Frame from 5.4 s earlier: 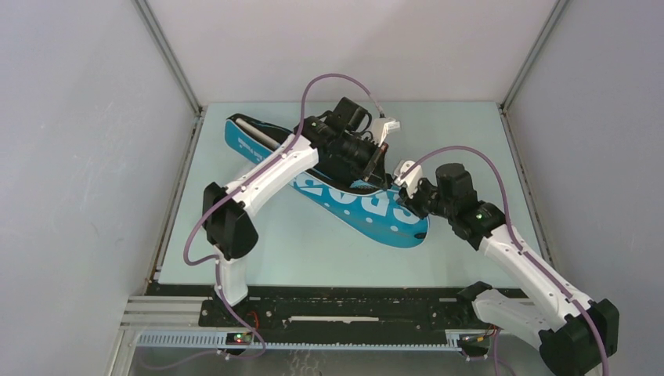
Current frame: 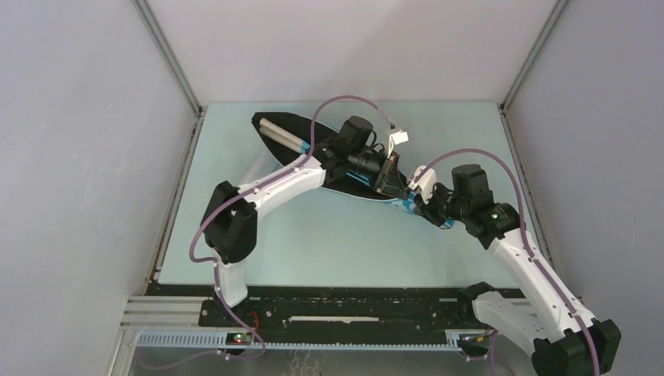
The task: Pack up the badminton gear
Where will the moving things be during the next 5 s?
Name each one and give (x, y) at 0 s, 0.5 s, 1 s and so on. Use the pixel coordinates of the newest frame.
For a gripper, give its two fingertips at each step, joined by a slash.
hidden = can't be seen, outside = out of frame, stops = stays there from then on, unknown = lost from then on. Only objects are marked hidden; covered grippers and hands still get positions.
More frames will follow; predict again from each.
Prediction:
robot's left gripper: (408, 197)/(408, 197) (404, 195)/(404, 195) (399, 194)/(399, 194) (396, 194)/(396, 194) (377, 180)/(377, 180) (379, 187)/(382, 188) (395, 201)/(398, 202) (400, 197)/(404, 197) (399, 194)/(404, 196) (394, 196)/(398, 199) (398, 207)/(402, 210)

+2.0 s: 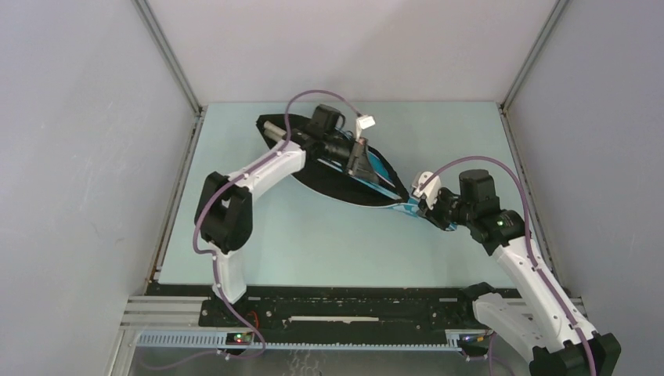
robot's left gripper: (379, 181)/(379, 181) (378, 186)/(381, 187) (394, 201)/(398, 202) (400, 197)/(404, 197) (400, 194)/(404, 196) (394, 196)/(398, 199) (398, 206)/(402, 210) (403, 200)/(405, 202) stops

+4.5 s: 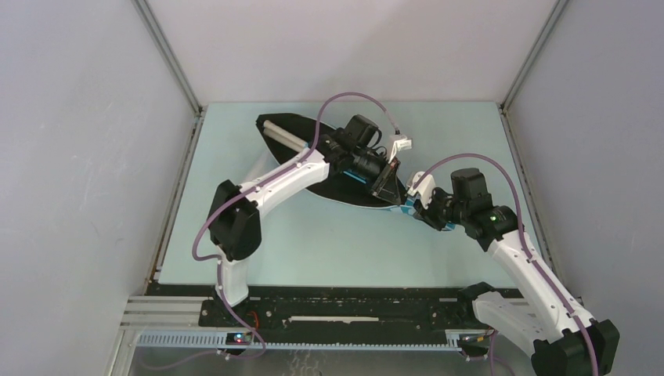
robot's left gripper: (401, 203)/(401, 203) (402, 202)/(402, 202) (404, 203)/(404, 203) (400, 202)/(400, 202) (387, 199)/(387, 199) (397, 202)/(402, 204) (407, 207)/(410, 210) (406, 204)/(406, 204) (400, 203)/(400, 203) (395, 205)/(395, 205) (390, 205)/(390, 205)
robot's right gripper: (416, 214)/(417, 212) (416, 214)/(417, 212) (417, 214)/(418, 212) (419, 213)/(420, 211) (423, 214)/(424, 212) (423, 215)/(424, 213) (422, 216)/(423, 214) (422, 215)/(423, 213) (420, 213)/(421, 211) (418, 214)/(418, 212) (407, 231)/(416, 209)

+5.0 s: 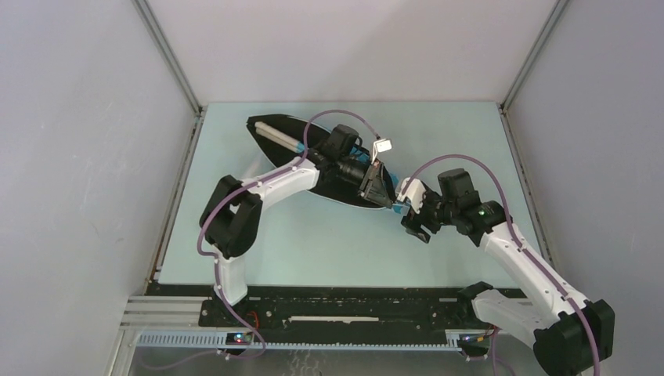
robot's left gripper: (391, 205)/(391, 205) (394, 203)/(394, 203) (395, 203)/(395, 203) (394, 194)/(397, 197) (399, 195)/(401, 197) stops
robot's right gripper: (407, 231)/(416, 209) (406, 221)/(415, 201) (406, 206)/(410, 198) stops

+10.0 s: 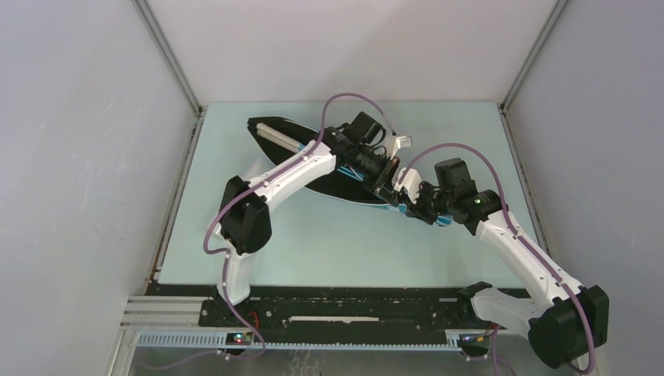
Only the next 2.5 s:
robot's left gripper: (398, 205)/(398, 205) (395, 205)/(395, 205) (392, 202)/(392, 202) (380, 196)/(380, 196) (390, 202)/(396, 205) (392, 208)/(399, 211)

